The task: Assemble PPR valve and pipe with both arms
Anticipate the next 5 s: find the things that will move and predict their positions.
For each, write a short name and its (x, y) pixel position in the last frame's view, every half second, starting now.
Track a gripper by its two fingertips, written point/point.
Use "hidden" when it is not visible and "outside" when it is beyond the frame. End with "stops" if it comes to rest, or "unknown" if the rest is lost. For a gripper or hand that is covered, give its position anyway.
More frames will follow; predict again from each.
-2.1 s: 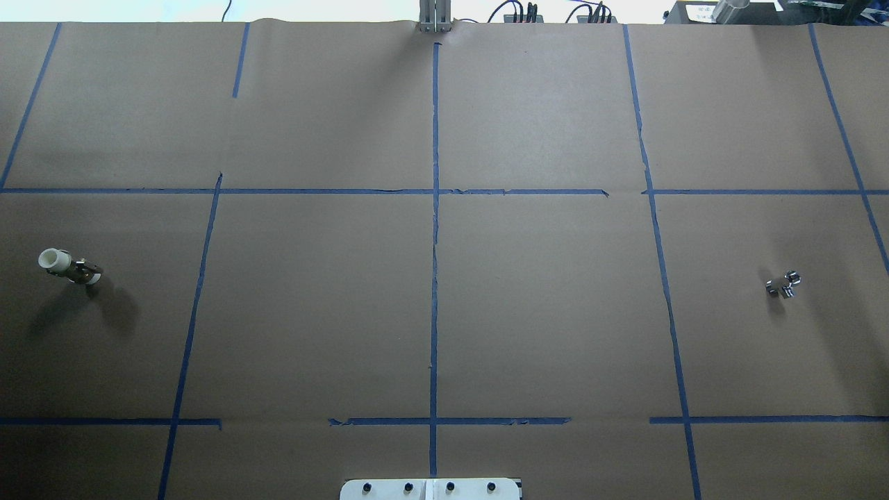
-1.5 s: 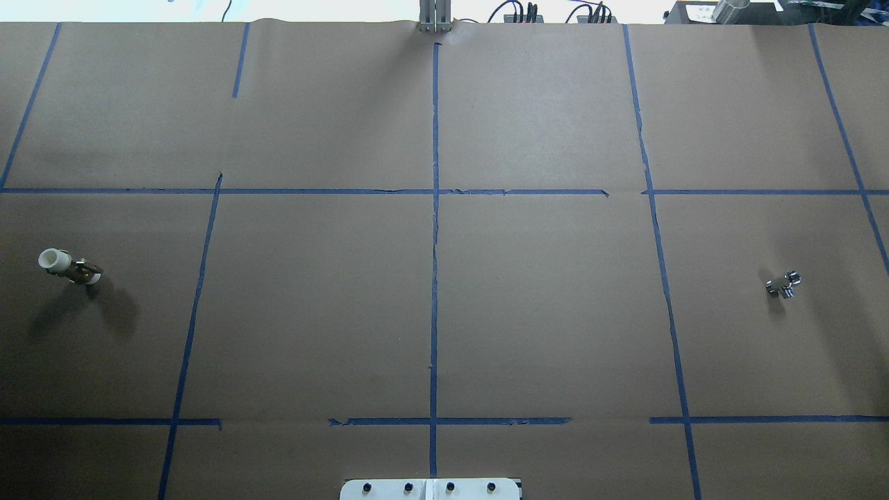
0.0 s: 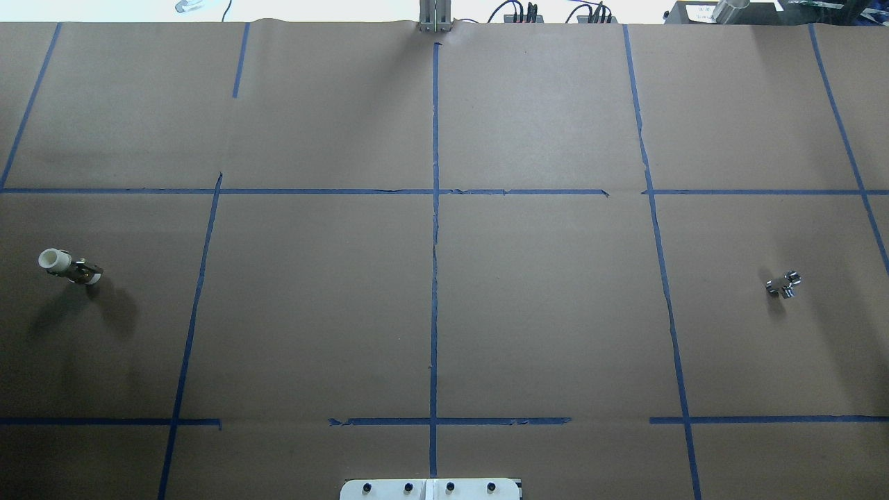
white PPR valve with metal body: (71, 267) (71, 267) (71, 267) (71, 267) (76, 264) (110, 251) (232, 243) (341, 267) (439, 289) stops
robot's left gripper: outside (19, 254)/(70, 249) (38, 260)/(87, 256) (41, 262)/(85, 259) (57, 262)/(77, 260) (77, 239)/(97, 237) (227, 235)/(247, 232) (380, 278)/(402, 275) (423, 283)/(445, 281) stops

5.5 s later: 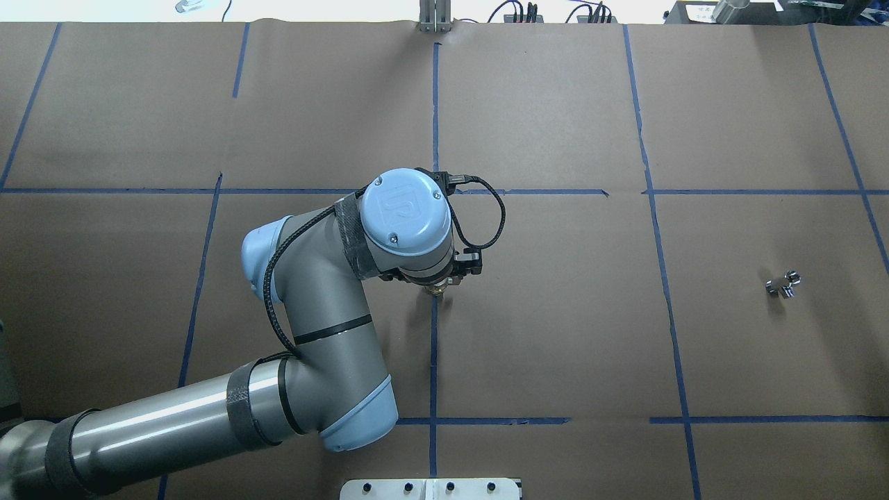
small chrome pipe fitting: (783, 285) (783, 285) (783, 285) (783, 285) (783, 285) (780, 283) (761, 274) (742, 266) (624, 259) (486, 255) (439, 264)
robot's left gripper: (414, 277)/(458, 274) (415, 271)/(467, 266) (395, 259)/(448, 253) (385, 257)/(438, 251) (381, 258)/(433, 253) (378, 260)/(430, 254) (377, 259)/(430, 254) (374, 259)/(428, 254) (348, 259)/(401, 254) (288, 268)/(342, 263) (271, 273)/(325, 269)
robot's right gripper: outside outside (850, 262)/outside (793, 278)/(840, 271) (770, 288)/(816, 280) (764, 289)/(806, 281) (769, 288)/(791, 284) (747, 272)/(760, 270) (616, 249)/(630, 251) (468, 251)/(484, 256) (432, 260)/(448, 267)

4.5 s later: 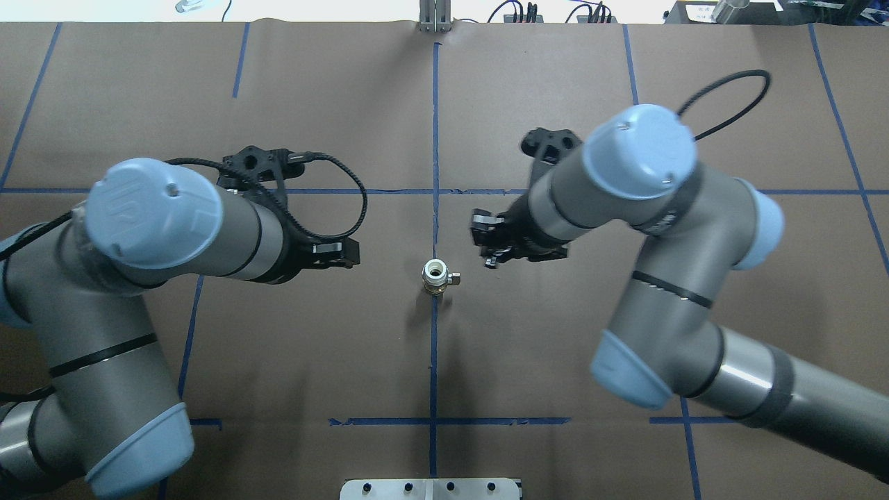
small chrome pipe fitting: (492, 254) (439, 263) stops
robot's left gripper: (292, 267)/(346, 262) (271, 273)/(325, 269) (272, 274)/(327, 270) (273, 274)/(328, 270) (273, 274)/(328, 269) (273, 273)/(328, 269) (272, 273)/(328, 269) (271, 274)/(327, 269) (248, 272)/(303, 272) (165, 260)/(224, 268) (36, 243)/(92, 260)
robot's right gripper: (475, 252)/(492, 256) (432, 259)/(449, 265) (428, 264)/(444, 270) (428, 262)/(444, 269) (429, 266)/(445, 272) (429, 270)/(445, 276) (419, 267)/(446, 277) (410, 262)/(451, 277) (442, 245)/(499, 268) (590, 245)/(648, 263) (770, 231)/(829, 233)

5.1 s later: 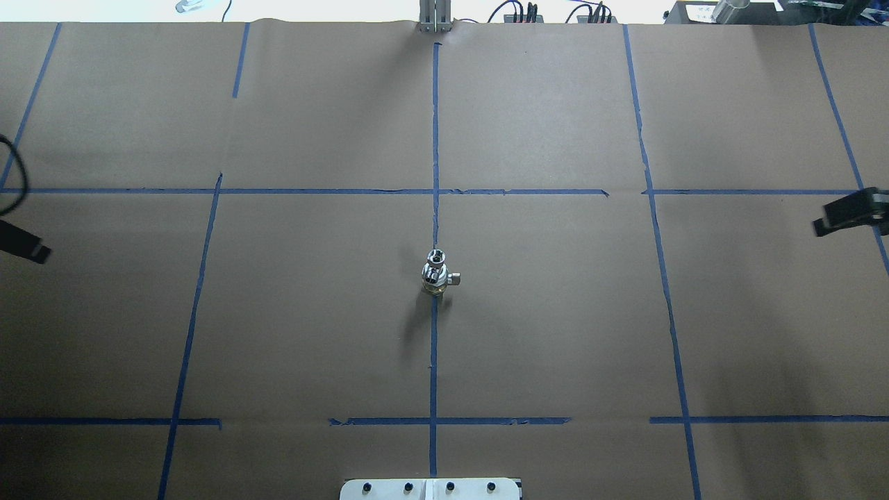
robot's left gripper: outside/(46, 256) outside outside outside outside outside outside outside stops
robot's right gripper: (820, 230)/(879, 229) outside outside outside outside outside stops

